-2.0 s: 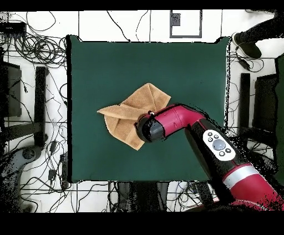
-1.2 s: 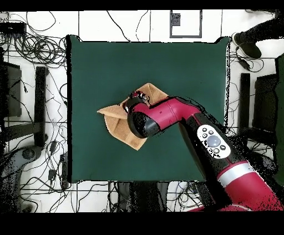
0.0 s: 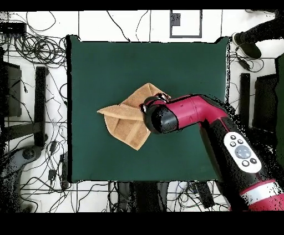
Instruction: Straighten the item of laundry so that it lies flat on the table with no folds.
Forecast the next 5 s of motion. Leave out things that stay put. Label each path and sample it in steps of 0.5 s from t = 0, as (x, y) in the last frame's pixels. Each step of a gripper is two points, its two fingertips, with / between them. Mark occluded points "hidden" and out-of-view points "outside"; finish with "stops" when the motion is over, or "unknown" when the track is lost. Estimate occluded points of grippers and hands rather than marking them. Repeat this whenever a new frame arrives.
gripper: (151, 98)/(151, 98) (160, 100)/(163, 99) (160, 102)/(169, 98) (152, 101)/(160, 97) (148, 105)/(155, 101) (140, 110)/(148, 106) (135, 115)/(142, 110) (135, 117)/(142, 112) (135, 117)/(142, 112) (134, 115)/(139, 111) (136, 113)/(136, 113)

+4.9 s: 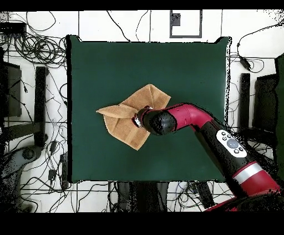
tan towel: (134, 115) (134, 115) (131, 114) (126, 113) (123, 112) stops
gripper: (136, 113)/(136, 113) (136, 113)/(136, 113) (128, 106)/(128, 106) (113, 98)/(113, 98) (108, 97)/(108, 97) (110, 98)/(115, 91) (102, 85)/(109, 78) (101, 74)/(109, 68) (110, 81)/(117, 75) (122, 92)/(129, 86) (131, 95)/(138, 89)

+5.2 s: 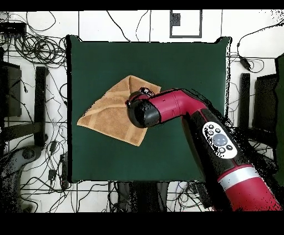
gripper: (134, 96)/(141, 90) (137, 94)/(144, 88) (140, 91)/(147, 85) (146, 90)/(146, 90) (137, 93)/(137, 93) (133, 93)/(133, 93) (133, 93)/(133, 93) (133, 92)/(133, 92) (133, 92)/(133, 92) (132, 95)/(132, 95) (131, 95)/(131, 95)

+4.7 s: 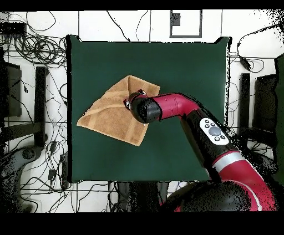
gripper: (132, 95)/(132, 95) (130, 94)/(130, 94) (121, 92)/(121, 92) (120, 91)/(120, 91) (120, 91)/(120, 91) (121, 88)/(121, 88) (121, 86)/(121, 86) (119, 84)/(119, 84) (115, 81)/(115, 81) (111, 82)/(111, 82) (110, 81)/(110, 81)

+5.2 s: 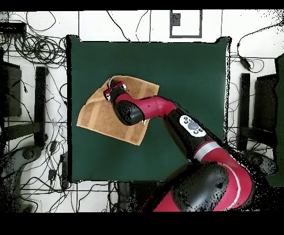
tan towel: (118, 109) (118, 109) (118, 109) (118, 109) (118, 109) (118, 109) (118, 109) (118, 109) (118, 106) (114, 104) (112, 104)
gripper: (110, 81)/(110, 81) (114, 80)/(114, 80) (121, 79)/(121, 79) (123, 79)/(123, 79) (121, 80)/(121, 80) (119, 85)/(119, 85) (116, 88)/(116, 88) (116, 86)/(116, 86) (107, 73)/(107, 73) (95, 74)/(95, 74) (93, 83)/(93, 83)

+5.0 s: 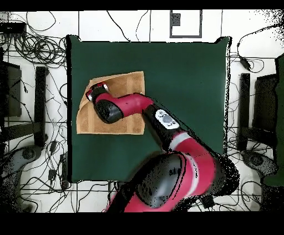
gripper: (94, 84)/(94, 84) (96, 81)/(96, 81) (123, 77)/(123, 77) (150, 74)/(150, 74) (159, 79)/(159, 79) (152, 87)/(152, 87) (137, 87)/(137, 87) (129, 88)/(129, 88) (126, 93)/(126, 93) (125, 96)/(125, 96) (125, 96)/(125, 96)

